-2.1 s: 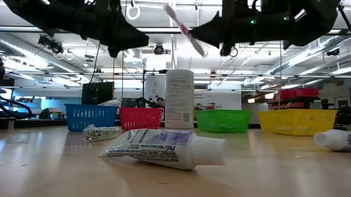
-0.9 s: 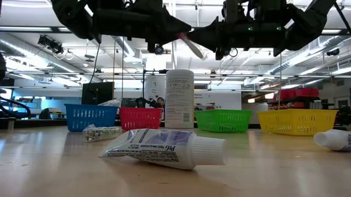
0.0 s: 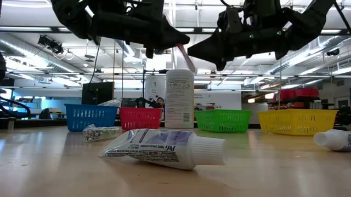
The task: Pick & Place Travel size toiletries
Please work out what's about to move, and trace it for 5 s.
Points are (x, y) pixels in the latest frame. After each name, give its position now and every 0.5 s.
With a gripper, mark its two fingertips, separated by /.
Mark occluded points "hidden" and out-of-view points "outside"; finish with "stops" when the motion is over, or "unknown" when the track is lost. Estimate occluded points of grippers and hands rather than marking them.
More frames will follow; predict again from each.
wrapped pink toothbrush: (182, 50) (150, 68) (118, 86) (93, 100) (99, 103) (105, 106) (109, 108) (109, 108) (109, 108) hidden hidden
white and purple toothpaste tube: (166, 148) (166, 148) (166, 148) (166, 148) (166, 148) (166, 148) (166, 148) (166, 148) (166, 148) (171, 144) (175, 140)
robot's left gripper: (189, 41)/(189, 40) (176, 60)/(176, 59) (121, 72)/(122, 71) (106, 95)/(107, 94) (102, 101)/(107, 100) (126, 67)/(128, 65) (142, 39)/(139, 30) (144, 77)/(137, 66) (139, 124)/(133, 117) (137, 140)/(130, 132) (129, 149)/(123, 145)
robot's right gripper: (188, 51)/(188, 53) (197, 82)/(197, 85) (197, 83)/(198, 86) (196, 82)/(197, 84) (197, 80)/(197, 83) (197, 78)/(196, 83) (192, 66)/(192, 72) (194, 70)/(193, 76) (195, 73)/(195, 80) stops

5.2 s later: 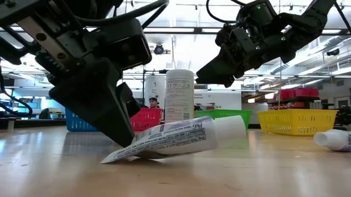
white and purple toothpaste tube: (177, 139) (177, 141) (180, 143) (190, 139) (192, 138) (193, 138) (194, 138) (195, 137) (195, 137) (193, 135) (185, 126)
robot's left gripper: (130, 146)/(129, 146) (139, 127)/(139, 127) (145, 123)/(145, 123) (154, 122)/(154, 122) (157, 121)/(157, 121) (162, 117)/(162, 117) (161, 117)/(161, 117) (160, 119)/(159, 115) (161, 121)/(158, 113) (160, 122)/(157, 115) (157, 125)/(155, 118)
robot's right gripper: (197, 75)/(196, 82) (197, 75)/(196, 82) (217, 61)/(209, 73) (242, 90)/(230, 103) (245, 122)/(235, 130) (239, 140)/(232, 146) (238, 145)/(234, 148) (240, 146)/(237, 148) (239, 146)/(236, 148) (237, 144)/(234, 146) (226, 134)/(223, 136)

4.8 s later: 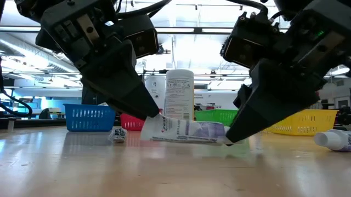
white and purple toothpaste tube: (189, 131) (185, 125) (179, 118) (163, 96) (146, 91) (142, 110) (141, 114) stops
robot's left gripper: (159, 122)/(157, 115) (156, 123)/(155, 120) (156, 122)/(156, 122) (144, 87)/(144, 87) (136, 87)/(136, 87) (132, 112)/(133, 112) (144, 101)/(146, 102) (161, 84)/(163, 84) (160, 85)/(162, 86) (162, 85)/(164, 84) (164, 83)/(165, 82)
robot's right gripper: (232, 138)/(229, 141) (223, 132)/(220, 134) (217, 131)/(213, 136) (233, 115)/(231, 115) (211, 105)/(212, 105) (201, 101)/(204, 102) (202, 101)/(204, 104) (245, 93)/(243, 97) (346, 90)/(326, 100) outside/(348, 106) outside

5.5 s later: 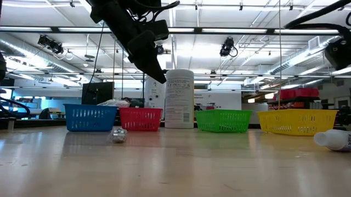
wrapped metal nail clipper: (118, 135) (118, 135) (118, 135) (118, 135) (117, 135) (125, 133) (164, 122) (188, 102) (188, 102) (188, 101) (193, 103)
robot's left gripper: (164, 82)/(165, 82) (162, 84)/(162, 83) (134, 96)/(126, 95) (133, 94)/(114, 95) (139, 127)/(110, 132) (123, 142)/(105, 144) (161, 123)/(158, 125) (187, 105)/(185, 106) (190, 102)/(189, 103) stops
robot's right gripper: outside outside outside outside (340, 102)/(328, 107) (244, 77)/(246, 82) (218, 91)/(219, 95) (201, 107)/(205, 104) (196, 101)/(199, 98) stops

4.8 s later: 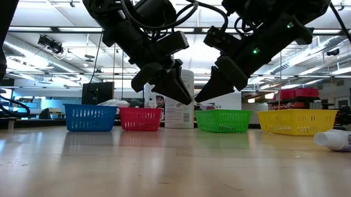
wrapped metal nail clipper: (188, 101) (201, 107) (258, 97) hidden hidden hidden hidden hidden hidden hidden hidden
robot's left gripper: (191, 101)/(190, 102) (192, 99)/(190, 103) (190, 98)/(189, 102) (191, 98)/(190, 102) (191, 98)/(190, 102) (191, 98)/(190, 102) (198, 93)/(199, 92) (158, 88)/(156, 87) (80, 80)/(70, 72) (42, 67)/(32, 55) (41, 69)/(31, 57)
robot's right gripper: (197, 100)/(198, 99) (204, 107)/(206, 106) (258, 92)/(260, 91) (296, 97)/(299, 96) (301, 118)/(306, 116) (277, 101)/(281, 99) (246, 75)/(249, 78) (226, 54)/(228, 57) (184, 50)/(184, 57) (216, 67)/(203, 75) outside/(325, 124)

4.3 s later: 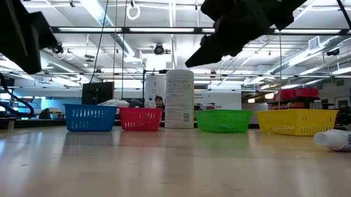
wrapped blue toothbrush: hidden hidden hidden hidden hidden (308, 89) (225, 34) (185, 11) (184, 11) (173, 25) (162, 39)
robot's left gripper: (37, 72)/(23, 59) (45, 67)/(36, 55) (67, 69)/(62, 60) (87, 77)/(79, 72) (97, 82)/(88, 79) (112, 73)/(105, 69) (160, 26)/(163, 23) (175, 21)/(181, 16) (181, 14)/(187, 8) (183, 9)/(185, 7) (180, 18)/(181, 17)
robot's right gripper: (192, 60)/(187, 65) (308, 117)/(284, 120) outside outside outside (310, 89)/(309, 90) (188, 0)/(188, 2) outside outside outside outside/(169, 0)

